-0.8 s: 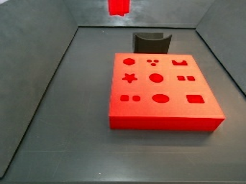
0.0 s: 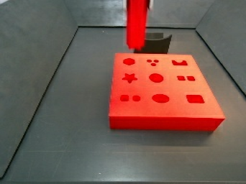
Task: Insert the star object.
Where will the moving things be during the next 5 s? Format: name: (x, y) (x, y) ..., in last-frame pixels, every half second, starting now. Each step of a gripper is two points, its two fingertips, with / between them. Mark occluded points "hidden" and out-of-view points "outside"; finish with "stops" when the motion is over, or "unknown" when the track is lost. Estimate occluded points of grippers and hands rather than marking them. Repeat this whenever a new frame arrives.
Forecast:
red star peg: (136, 21) (149, 41) (143, 44) (136, 50) (135, 52) (134, 55) (131, 58) (130, 60) (129, 64) (127, 71) (126, 76)
gripper: (147, 8)/(126, 8) (157, 35)/(138, 34) (152, 40)/(136, 36) (146, 46)/(131, 42) (144, 50)/(130, 45) (143, 51)/(128, 47) (140, 55)/(125, 50) (139, 57)/(124, 52) (138, 59)/(124, 54) (135, 71)/(122, 65) (134, 76)/(121, 70)

